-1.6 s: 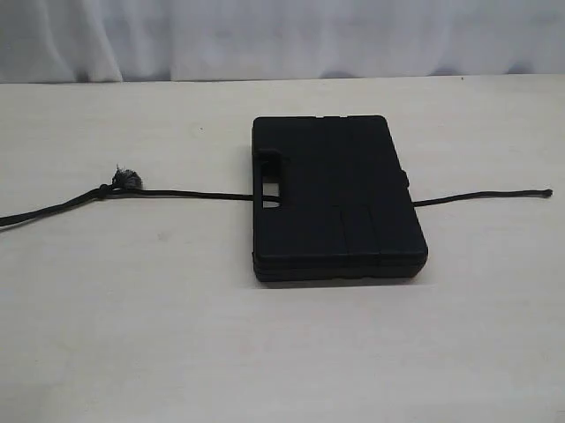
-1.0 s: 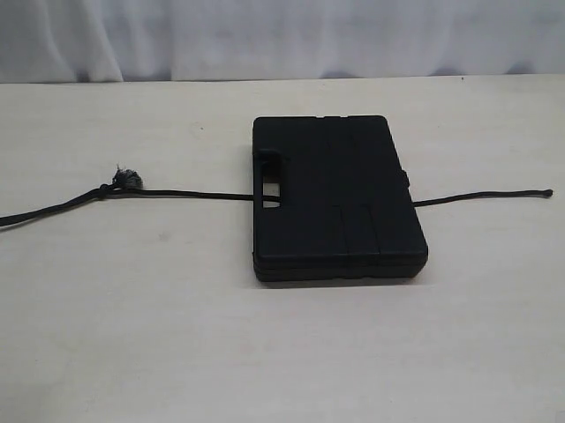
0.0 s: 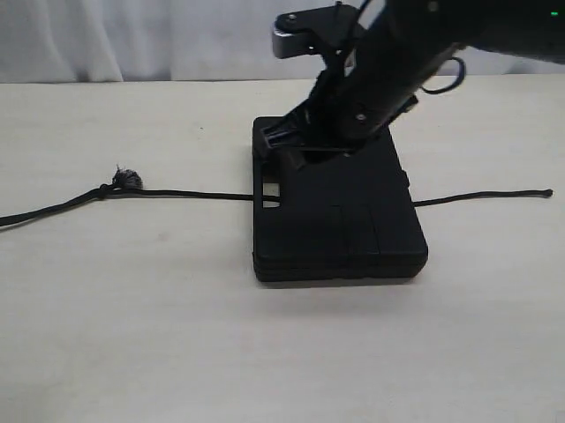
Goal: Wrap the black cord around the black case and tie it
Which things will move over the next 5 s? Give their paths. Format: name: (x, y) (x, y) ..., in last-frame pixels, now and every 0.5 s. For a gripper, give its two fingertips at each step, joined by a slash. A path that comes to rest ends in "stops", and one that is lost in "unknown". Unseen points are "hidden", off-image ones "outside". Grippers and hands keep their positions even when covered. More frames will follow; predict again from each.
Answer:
black plastic case: (335, 199) (335, 199) (335, 199) (335, 196) (334, 189) (332, 181) (341, 172) (354, 163) (367, 153) (378, 148) (384, 142)
black cord: (249, 197) (249, 197) (249, 197) (246, 198) (240, 201) (233, 203) stops
robot's right gripper: (296, 169)/(330, 158) (216, 188)/(252, 177) (234, 192)/(266, 182) (241, 201)/(266, 192) (252, 196)/(264, 192) (259, 169)/(273, 165) (275, 104)/(289, 110) (328, 85)/(336, 96) (352, 84)/(363, 94) (371, 82)/(385, 89) (380, 82)/(398, 81)

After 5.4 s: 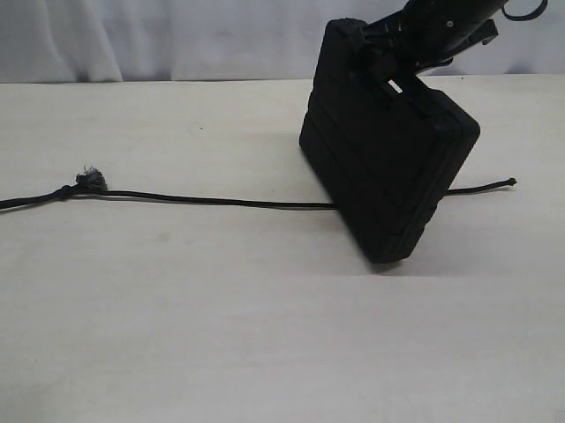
black plastic case: (386, 141) (388, 143) (389, 143) (389, 143) (389, 143) (389, 143) (387, 144) (370, 157) stops
robot's right gripper: (377, 82)/(395, 81) (381, 89)/(399, 87) (382, 97)/(404, 94) (381, 98)/(408, 94) (380, 94)/(407, 91) (382, 84)/(410, 81) (388, 88)/(408, 87) (359, 96)/(382, 99) stops

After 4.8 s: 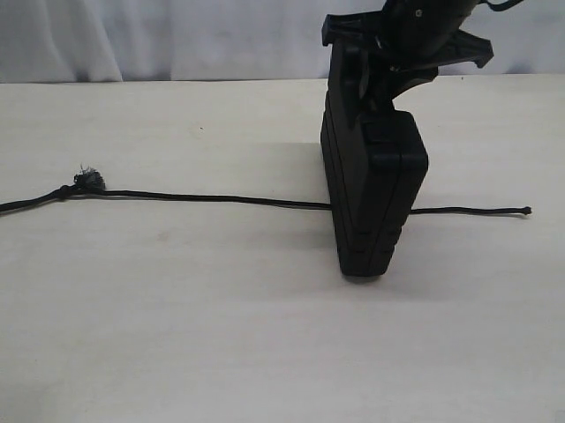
black cord: (233, 199) (233, 199) (233, 199) (233, 199) (233, 199) (234, 198) (243, 194) (265, 189) (287, 184) stops
robot's left gripper: outside outside outside outside (52, 144)/(52, 144) (61, 172)/(79, 199) (83, 202)/(86, 205) (176, 166)/(194, 155) (190, 182)/(207, 187) (172, 179)/(159, 209) (178, 173)/(163, 202)

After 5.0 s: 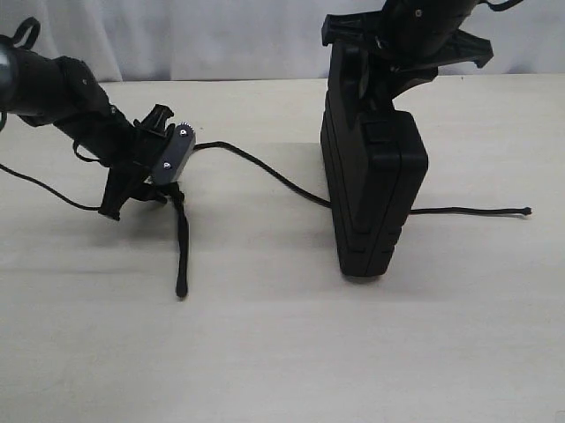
black cord: (287, 184) (295, 189) (316, 200) (327, 172) (330, 165) (332, 159) (333, 155) (333, 159) (339, 161) (345, 163) (352, 165)
robot's left gripper: (178, 173)/(163, 202) (201, 185)/(190, 204) (205, 200)/(205, 205) (228, 117)/(231, 120) (211, 95)/(214, 99) (238, 84)/(240, 88) (241, 66)/(245, 70) (243, 85)/(246, 89) (260, 90)/(262, 95) (270, 86)/(272, 91) (295, 95)/(297, 100)

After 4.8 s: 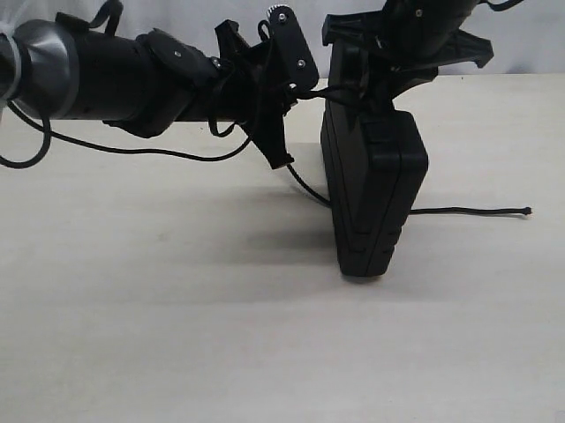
black plastic case: (370, 157) (373, 157) (376, 157) (373, 157) (371, 157) (370, 156) (370, 155) (374, 151) (376, 151) (377, 151) (383, 150)
black cord: (349, 165) (358, 165) (367, 166) (371, 167) (374, 168) (376, 169) (378, 168) (375, 164) (373, 161) (374, 161) (378, 163)
robot's left gripper: (288, 93)/(290, 98) (305, 98)/(306, 103) (320, 81)/(322, 87) (317, 96)/(319, 101) (329, 106)/(331, 111) (354, 103)/(357, 108) (352, 100)/(354, 104) (353, 96)/(355, 101) (336, 96)/(338, 102) (342, 102)/(344, 107) (353, 108)/(355, 113)
robot's right gripper: (360, 96)/(382, 99) (360, 96)/(382, 99) (368, 97)/(390, 100) (363, 97)/(385, 100) (359, 96)/(381, 99) (356, 95)/(377, 99) (355, 95)/(377, 98) (357, 85)/(377, 85) (361, 80)/(380, 80) (354, 85)/(383, 83) (345, 90)/(379, 87)

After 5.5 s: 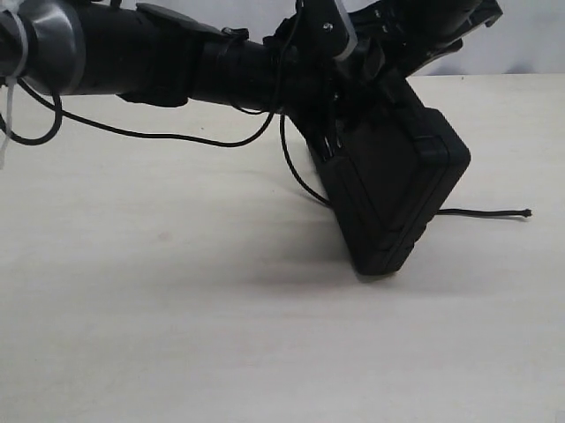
black plastic case: (385, 148) (381, 150) (378, 152) (375, 153) stops
black cord: (378, 161) (378, 164) (379, 168) (379, 169) (379, 171) (379, 172) (378, 174) (379, 174) (377, 172) (376, 170) (374, 168)
robot's left gripper: (363, 101)/(365, 106) (344, 116)/(346, 121) (355, 112)/(357, 117) (350, 97)/(351, 102) (344, 78)/(352, 116) (322, 89)/(322, 130) (314, 93)/(315, 104) (319, 103)/(319, 103) (367, 105)/(367, 105) (356, 86)/(361, 120) (313, 52)/(322, 98)
robot's right gripper: (357, 78)/(391, 73) (466, 52)/(485, 49) (404, 96)/(408, 96) (391, 97)/(394, 97) stops

